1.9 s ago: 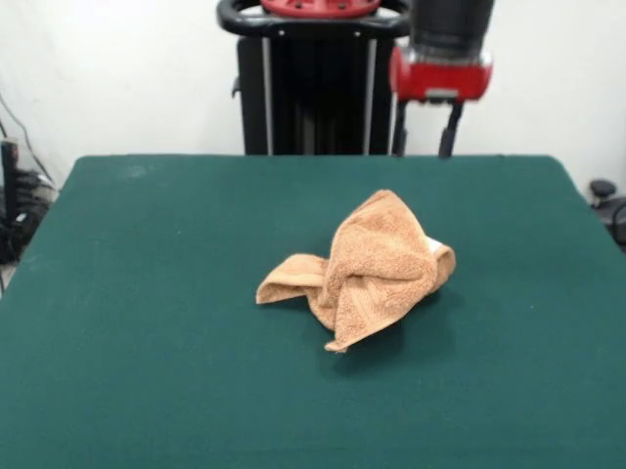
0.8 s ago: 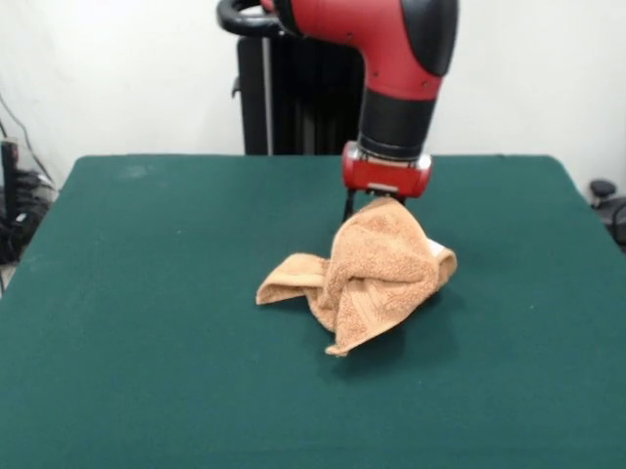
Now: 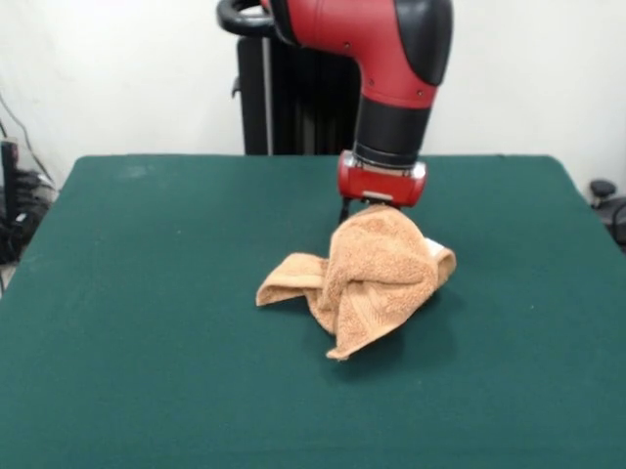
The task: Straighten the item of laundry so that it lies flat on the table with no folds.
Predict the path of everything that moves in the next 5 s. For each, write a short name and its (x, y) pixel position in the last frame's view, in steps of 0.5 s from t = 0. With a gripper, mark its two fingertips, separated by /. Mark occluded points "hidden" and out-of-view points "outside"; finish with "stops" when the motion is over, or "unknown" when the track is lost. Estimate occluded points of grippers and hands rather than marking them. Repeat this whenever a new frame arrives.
orange towel: (369, 277) (374, 279) (374, 279) (373, 280) (372, 280) (387, 258) (417, 216) (456, 183) (511, 166) (527, 124) (559, 109)
gripper: (382, 251)/(351, 245) (389, 227)/(355, 220) (392, 219)/(357, 213) (393, 228)/(365, 223) (377, 227)/(377, 227) (393, 205)/(393, 205) (454, 127)/(454, 127) (493, 73)/(493, 73) (529, 24)/(529, 24) outside outside

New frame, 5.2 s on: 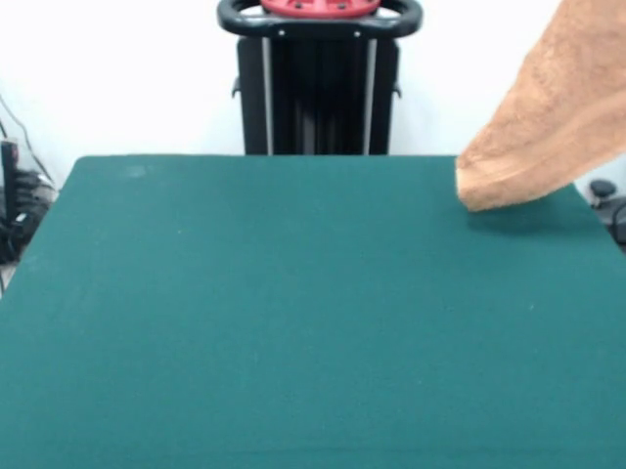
orange towel: (572, 103) (598, 102) (617, 108) (624, 126) (624, 146) (624, 146) (624, 135) (624, 152) (624, 176) (624, 181) (562, 195)
gripper: outside outside outside outside outside outside outside outside outside outside (527, 73)/(527, 73)

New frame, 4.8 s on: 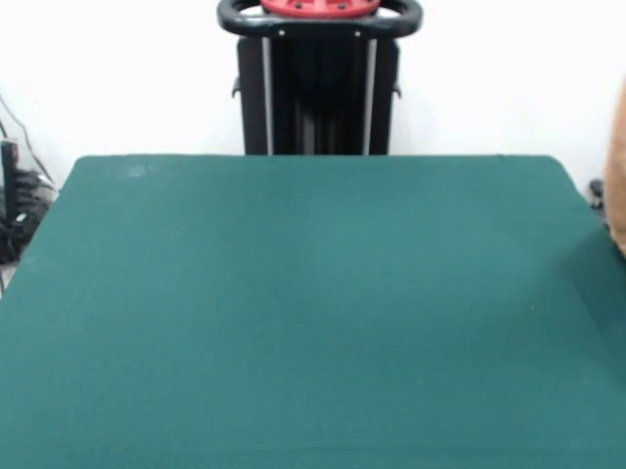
orange towel: (624, 184) (502, 204) (420, 216) (409, 232) (380, 253) stops
gripper: outside (453, 80)/(453, 80) (367, 95)/(367, 95) (349, 125)/(349, 125) (350, 147)/(334, 134) (387, 147)/(368, 133) (443, 162)/(418, 150) (448, 215)/(421, 200) (402, 242)/(378, 223) (398, 253)/(375, 235) (425, 270)/(401, 254)

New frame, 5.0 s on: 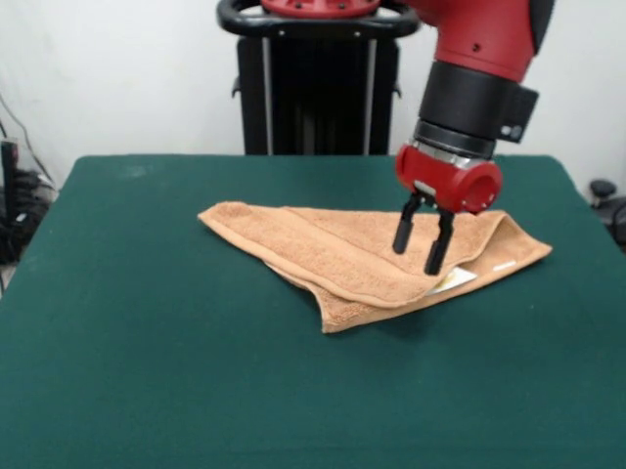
orange towel: (377, 255) (377, 255) (377, 256) (377, 256) (378, 257) (379, 255) (380, 252) (392, 240) (430, 215) (455, 196) (457, 194)
gripper: (425, 270)/(401, 254) (442, 285)/(419, 269) (441, 297)/(419, 279) (437, 297)/(415, 280) (417, 290)/(417, 290) (418, 272)/(418, 272) (412, 199)/(412, 199) (423, 176)/(423, 176) (485, 140)/(485, 140) (508, 124)/(504, 120) (511, 127)/(497, 110)

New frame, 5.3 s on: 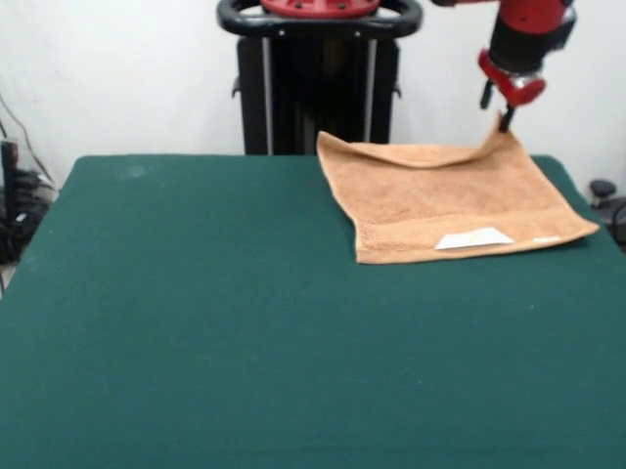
orange towel: (457, 194) (457, 196) (457, 196) (457, 196) (457, 196) (457, 196) (454, 197) (448, 198) (443, 201) (438, 210) (432, 227)
gripper: (498, 130)/(484, 113) (474, 156)/(462, 139) (458, 176)/(448, 158) (464, 186)/(453, 170) (463, 244)/(450, 230) (465, 262)/(450, 248) (463, 262)/(449, 248) (439, 250)/(439, 250) (430, 252)/(430, 252) (419, 267)/(419, 267) (411, 287)/(411, 287)

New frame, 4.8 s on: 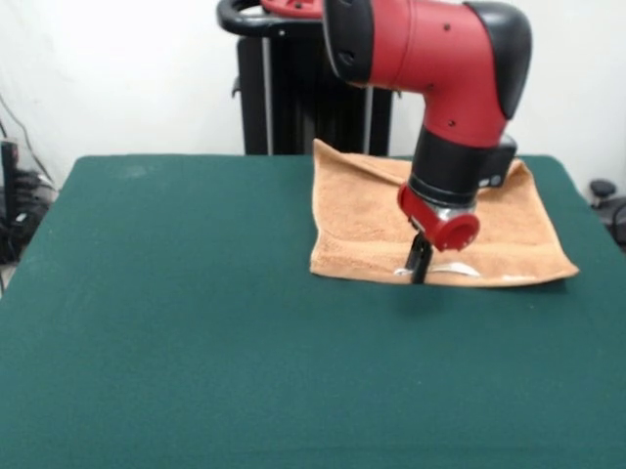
orange towel: (433, 220) (430, 236) (426, 265) (424, 284) stops
gripper: (413, 280)/(413, 280) (410, 297)/(410, 297) (404, 330)/(404, 330) (415, 353)/(402, 337) (428, 349)/(407, 326) (437, 302)/(416, 281) (412, 272)/(394, 252) (398, 254)/(378, 236) (429, 242)/(403, 229) (503, 238)/(471, 232) (494, 241)/(462, 235)

